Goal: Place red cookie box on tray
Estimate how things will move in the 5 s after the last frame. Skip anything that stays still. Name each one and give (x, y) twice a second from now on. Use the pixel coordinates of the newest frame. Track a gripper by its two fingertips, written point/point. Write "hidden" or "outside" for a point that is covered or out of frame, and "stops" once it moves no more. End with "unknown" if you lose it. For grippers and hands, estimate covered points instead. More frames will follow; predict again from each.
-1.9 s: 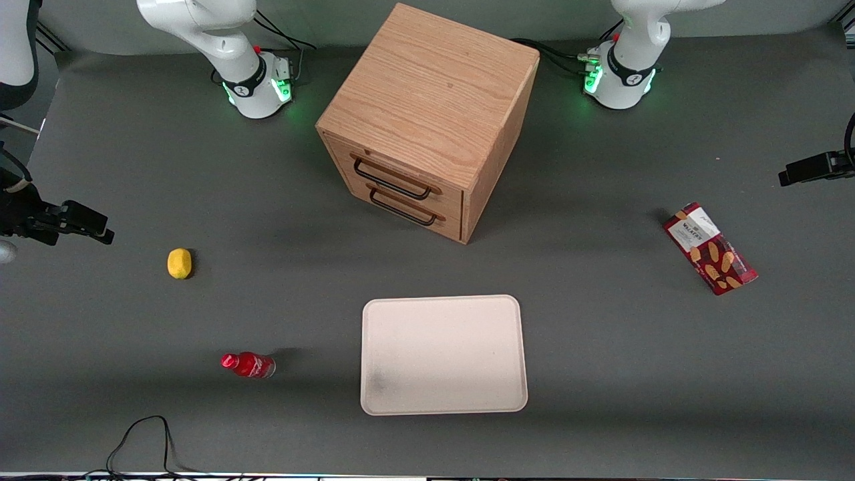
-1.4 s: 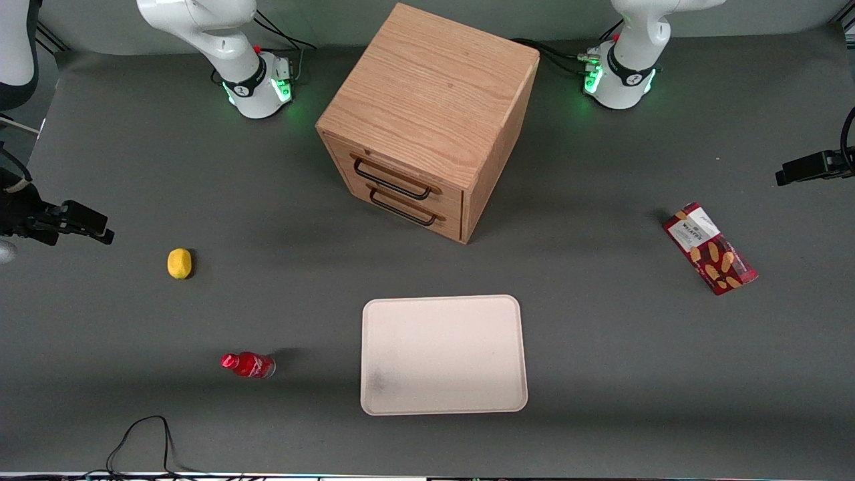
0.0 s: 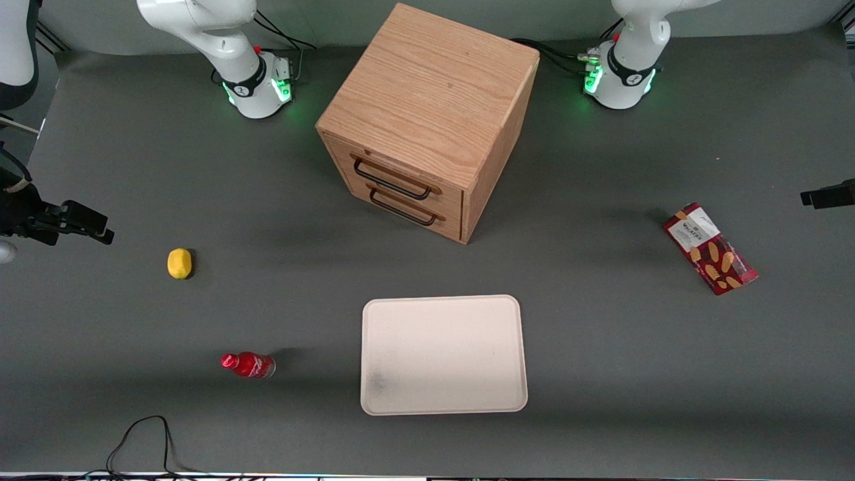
red cookie box: (711, 249) (711, 249) (711, 249) (711, 249) (711, 249) (711, 249) (711, 249) (712, 247) (717, 247) (793, 216) (797, 214)
gripper: (804, 199)/outside (813, 248)/outside (811, 266)/(844, 236) (777, 279)/(805, 251) (733, 267)/(759, 241) (706, 255)/(731, 231) (702, 252)/(725, 231) (709, 243)/(712, 241) (713, 243)/(714, 242) (789, 215)/(790, 214) (829, 198)/(830, 196)

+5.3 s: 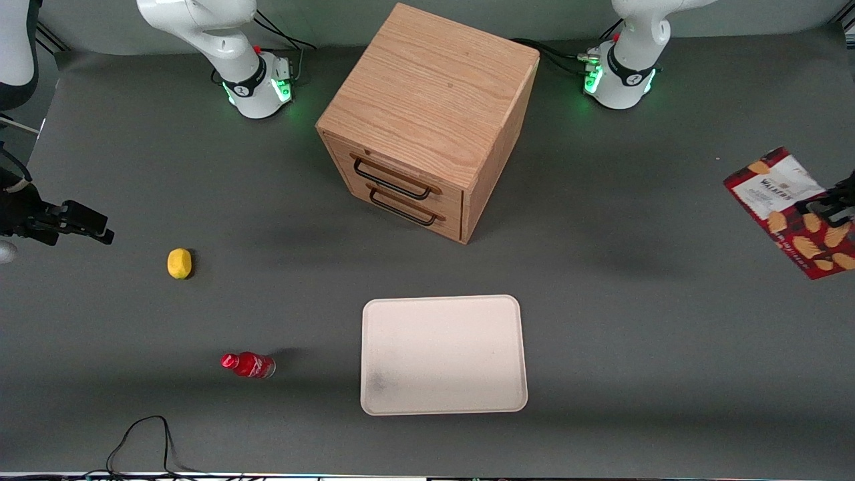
red cookie box: (798, 214) (692, 245) (584, 290) (536, 317) (528, 332) (520, 346) (514, 351) stops
gripper: (799, 207)/(801, 206) (688, 238)/(690, 237) (572, 283)/(574, 282) (525, 324)/(527, 323) (517, 334)/(518, 334) (515, 344)/(517, 344) (514, 345)/(516, 345) (507, 348)/(516, 347) (502, 346)/(538, 342) (578, 301)/(625, 300) (734, 246)/(786, 246)

